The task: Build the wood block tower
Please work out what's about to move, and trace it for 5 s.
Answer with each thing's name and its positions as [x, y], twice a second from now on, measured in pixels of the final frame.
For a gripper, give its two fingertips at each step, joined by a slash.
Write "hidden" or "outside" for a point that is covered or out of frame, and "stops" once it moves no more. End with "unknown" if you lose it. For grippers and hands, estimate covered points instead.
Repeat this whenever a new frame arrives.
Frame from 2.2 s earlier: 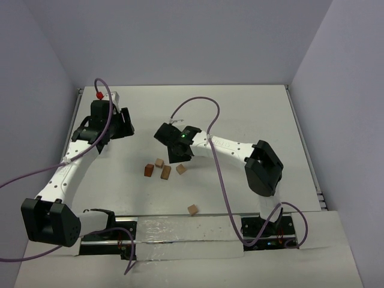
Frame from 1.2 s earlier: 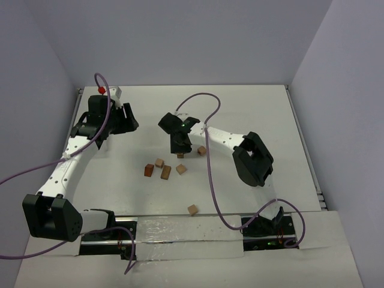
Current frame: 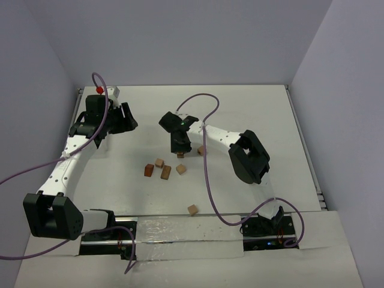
robot's left gripper: [125, 126]/[137, 124] [125, 126]/[137, 124] [125, 125]/[137, 123] [126, 126]/[138, 123] [126, 126]/[138, 124] [126, 127]/[138, 125] [127, 127]/[139, 125] [129, 127]/[140, 125] [131, 127]/[141, 128] [133, 133]/[146, 141] [136, 134]/[148, 144]
robot's right gripper: [177, 152]/[184, 152] [174, 155]/[188, 154] [174, 154]/[188, 154] [174, 152]/[186, 152] [177, 151]/[186, 150] [178, 151]/[185, 150] [176, 150]/[190, 149] [173, 147]/[189, 145] [180, 140]/[195, 134] [200, 158]/[206, 153] [199, 150]/[209, 142]

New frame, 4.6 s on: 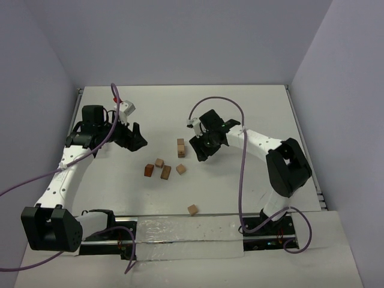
light wooden cube: hidden [202, 151] [202, 154] [200, 158] [195, 164] [192, 167] hidden hidden hidden [185, 175] [185, 175]
robot's right gripper: [199, 160]/[207, 153] [198, 149]/[208, 142] [200, 152]/[204, 148] [194, 161]/[200, 158] [187, 161]/[193, 159] [182, 172]/[188, 168] [184, 177]/[190, 174] [182, 177]/[188, 174] [180, 176]/[187, 173] [178, 177]/[188, 172] [173, 179]/[190, 168]

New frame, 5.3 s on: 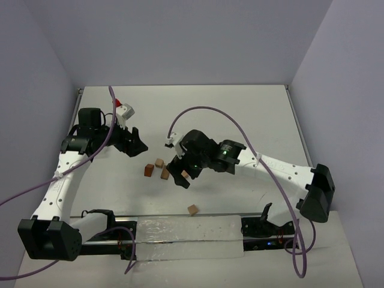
robot's left gripper: [135, 137]/[148, 147] [136, 134]/[148, 146] [139, 131]/[149, 142] [140, 132]/[149, 141] [141, 132]/[150, 141] [140, 132]/[149, 141] [140, 131]/[148, 140] [139, 131]/[147, 139] [123, 121]/[134, 125] stops
robot's right gripper: [176, 183]/[187, 165] [189, 182]/[184, 159] [190, 181]/[180, 163] [185, 181]/[176, 164] [184, 181]/[175, 164] [183, 180]/[175, 163] [184, 180]/[177, 164] [183, 178]/[178, 166] [178, 164]/[177, 150] [177, 145]/[179, 132] [180, 149]/[181, 136]

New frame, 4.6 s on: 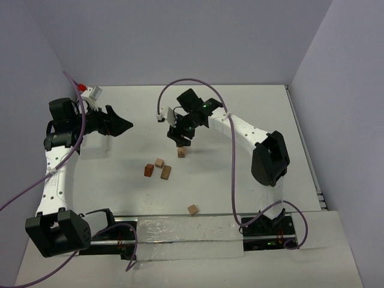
robot's right gripper: [178, 146]/[180, 133] [180, 148]/[180, 136] [181, 149]/[181, 136] [181, 149]/[181, 136] [181, 150]/[181, 137] [181, 150]/[181, 137] [180, 150]/[180, 137] [179, 150]/[179, 137] [179, 150]/[179, 137] [178, 154]/[178, 136] [171, 148]/[171, 129]

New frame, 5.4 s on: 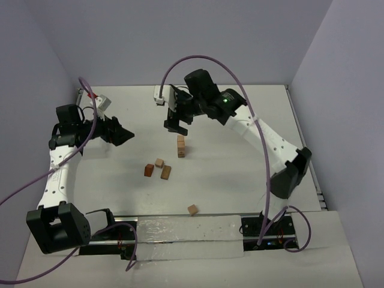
robot's left gripper: [122, 126]/[134, 134] [145, 144]/[148, 159] [158, 155]/[157, 167] [160, 160]/[159, 166] [159, 157]/[157, 163] [176, 184]/[170, 188] [186, 192]/[180, 196] [191, 199]/[185, 202] [192, 200]/[186, 203] stops
robot's right gripper: [169, 130]/[171, 107] [201, 149]/[209, 132] [214, 151]/[225, 136] [214, 153]/[225, 138] [214, 152]/[225, 138] [217, 151]/[228, 139] [222, 151]/[233, 141] stops

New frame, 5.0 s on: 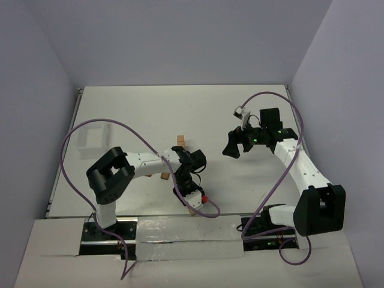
robot's left gripper: [193, 201]/[185, 205] [201, 188]/[185, 201] [177, 147]/[172, 170] [142, 136]/[152, 149] [138, 136]/[149, 145] [138, 135]/[149, 145] [137, 135]/[148, 145] [137, 135]/[148, 144] [137, 135]/[148, 145] stops
robot's right gripper: [223, 152]/[234, 142] [223, 150]/[234, 139] [207, 171]/[210, 152] [201, 204]/[193, 184] [194, 211]/[186, 190] [192, 214]/[186, 194] [193, 216]/[186, 196] [193, 217]/[186, 197] [193, 216]/[187, 199] [192, 214]/[187, 199] [191, 207]/[189, 192]

